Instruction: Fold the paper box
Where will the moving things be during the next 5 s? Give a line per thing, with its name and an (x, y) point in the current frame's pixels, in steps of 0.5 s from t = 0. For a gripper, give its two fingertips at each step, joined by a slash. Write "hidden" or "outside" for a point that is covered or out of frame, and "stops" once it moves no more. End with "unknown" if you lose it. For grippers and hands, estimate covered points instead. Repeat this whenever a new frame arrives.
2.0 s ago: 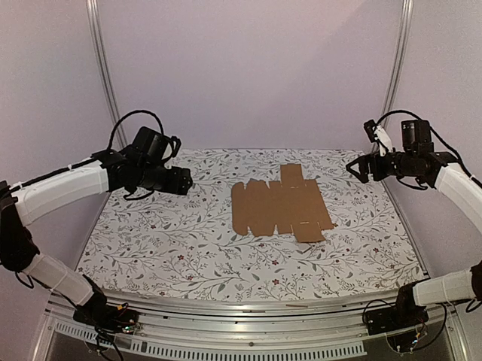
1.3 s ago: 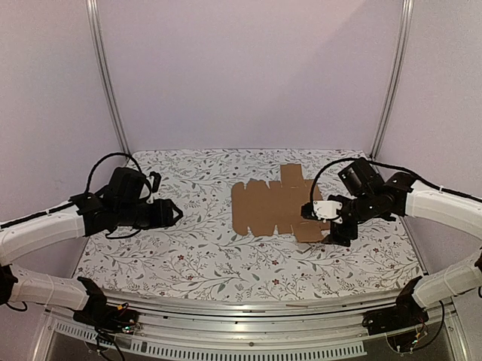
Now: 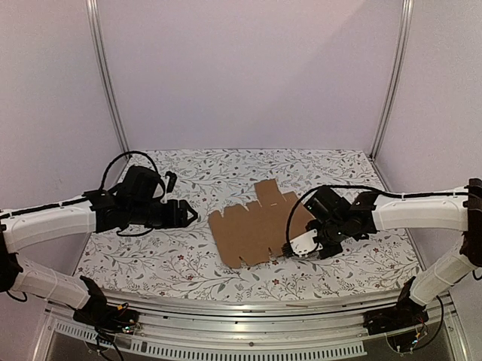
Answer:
brown cardboard box blank: (264, 226) (253, 256) (254, 256) (257, 258) (264, 263) (268, 264) (266, 262) (261, 262) (258, 262) (257, 260) (256, 258)
robot's left gripper: (179, 218)/(197, 216) (209, 205)/(227, 208) (221, 199)/(238, 201) (233, 206)/(239, 207) (234, 215)/(234, 215) (235, 204)/(235, 204) (234, 202)/(234, 202) (232, 201)/(232, 201) (231, 201)/(231, 201) (229, 198)/(229, 198) (227, 198)/(229, 199)
robot's right gripper: (310, 246)/(310, 246) (325, 270)/(316, 260) (339, 256)/(334, 238) (338, 248)/(337, 230) (314, 214)/(318, 203) (302, 224)/(305, 218) (303, 226)/(303, 224) (302, 231)/(304, 229) (303, 228)/(306, 225) (304, 234)/(304, 234) (303, 236)/(303, 236)

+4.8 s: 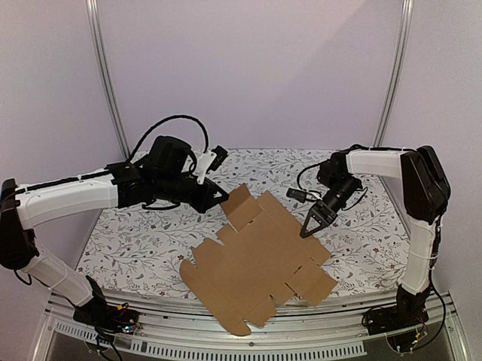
brown cardboard box blank: (256, 259) (257, 256) (248, 251) (232, 239) (225, 233) (225, 234) (227, 235) (228, 230) (231, 234) (238, 226) (250, 213)
robot's left gripper: (228, 198)/(228, 198) (217, 189)/(227, 195) (204, 137)/(214, 145) (217, 165)/(220, 171) (229, 162)/(230, 167) (222, 165)/(223, 172) (229, 172)/(230, 179) (239, 173)/(239, 176) (243, 176)/(243, 177) (235, 173)/(235, 173) (233, 160)/(233, 161)
robot's right gripper: (303, 236)/(303, 236) (304, 234)/(304, 234) (292, 221)/(292, 221) (277, 197)/(277, 196) (271, 201)/(271, 200) (270, 198)/(270, 198) (271, 198)/(271, 198) (274, 194)/(273, 193) (275, 196)/(273, 192) (317, 181)/(316, 177) (310, 197)/(309, 192)

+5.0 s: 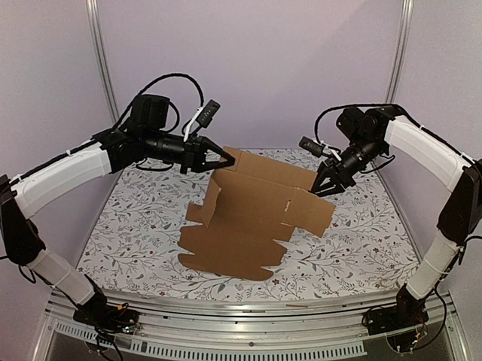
brown cardboard box blank: (250, 213) (254, 221) (258, 226) (259, 219) (256, 221) (254, 223) (254, 222) (255, 223) (253, 226) stops
robot's right gripper: (311, 197)/(309, 192) (314, 186)/(313, 182) (303, 176)/(301, 175) (296, 174)/(292, 171) (303, 175)/(297, 172) (297, 175)/(293, 176) (318, 163)/(317, 165) (299, 177)/(297, 179) (299, 174)/(296, 175) (302, 172)/(296, 170) (300, 175)/(292, 171)

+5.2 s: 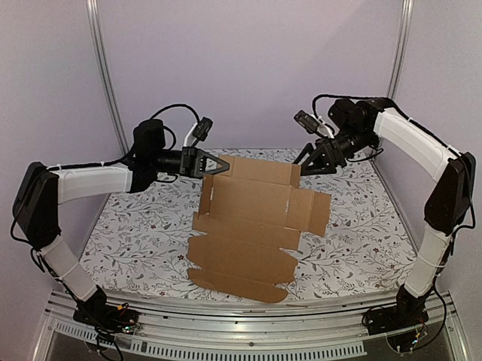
brown cardboard box blank: (250, 228) (250, 226) (248, 227) (248, 209) (245, 201) (241, 201) (239, 200) (245, 196) (253, 186) (264, 187) (270, 225)
robot's left gripper: (229, 167)/(228, 167) (229, 167)/(229, 167) (229, 173)/(229, 173) (229, 169)/(229, 169) (219, 120)/(226, 130) (236, 147)/(240, 154) (238, 151)/(241, 158) (240, 156)/(241, 158) (243, 156)/(243, 156) (233, 136)/(233, 136) (233, 192)/(233, 192)
robot's right gripper: (299, 173)/(291, 170) (286, 186)/(284, 186) (289, 184)/(290, 183) (294, 180)/(294, 180) (272, 159)/(272, 159) (272, 160)/(272, 160) (274, 160)/(274, 160) (278, 156)/(278, 156) (297, 138)/(298, 131) (319, 118)/(321, 110) (277, 164)/(280, 154)

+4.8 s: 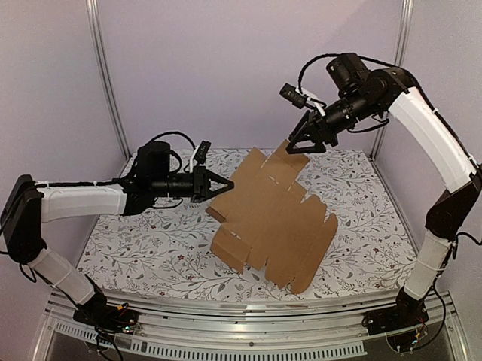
brown cardboard box blank: (271, 220) (269, 237) (270, 237) (270, 238) (268, 239) (266, 241) stops
robot's left gripper: (233, 185)/(233, 185) (234, 201)/(234, 201) (234, 203)/(234, 203) (233, 204)/(233, 204) (232, 205)/(232, 205) (230, 208)/(230, 208) stops
robot's right gripper: (288, 151)/(291, 141) (263, 186)/(268, 177) (259, 183)/(264, 173) (256, 184)/(257, 180) (250, 194)/(253, 186) (254, 185)/(257, 176) (263, 170)/(266, 161) (260, 186)/(261, 175) (256, 192)/(256, 181) (264, 168)/(267, 159) (266, 166)/(269, 156)

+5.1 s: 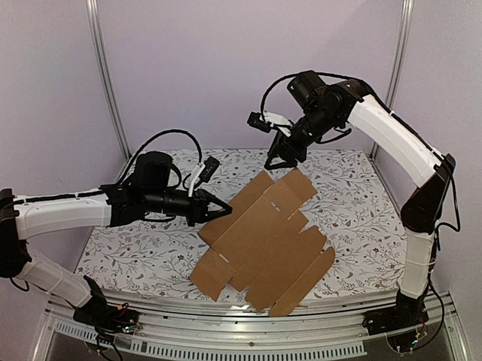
brown cardboard box blank: (264, 243) (263, 244) (262, 244) (261, 244) (262, 244) (263, 243) (263, 243) (264, 240) (265, 236) (266, 231) (266, 229)
robot's left gripper: (231, 211)/(231, 211) (230, 211)/(230, 211) (229, 211)/(229, 211) (229, 212)/(229, 212) (227, 209)/(228, 210) (233, 175)/(240, 186) (243, 186)/(246, 190) (246, 189)/(246, 189) (243, 188)/(243, 188) (234, 182)/(234, 182) (234, 183)/(234, 183)
robot's right gripper: (266, 168)/(269, 157) (260, 187)/(260, 176) (256, 192)/(255, 181) (252, 195)/(251, 188) (250, 191)/(250, 191) (252, 190)/(252, 189) (252, 189)/(252, 188) (253, 188)/(253, 187) (285, 165)/(288, 154) (306, 198)/(311, 186) (290, 202)/(294, 191)

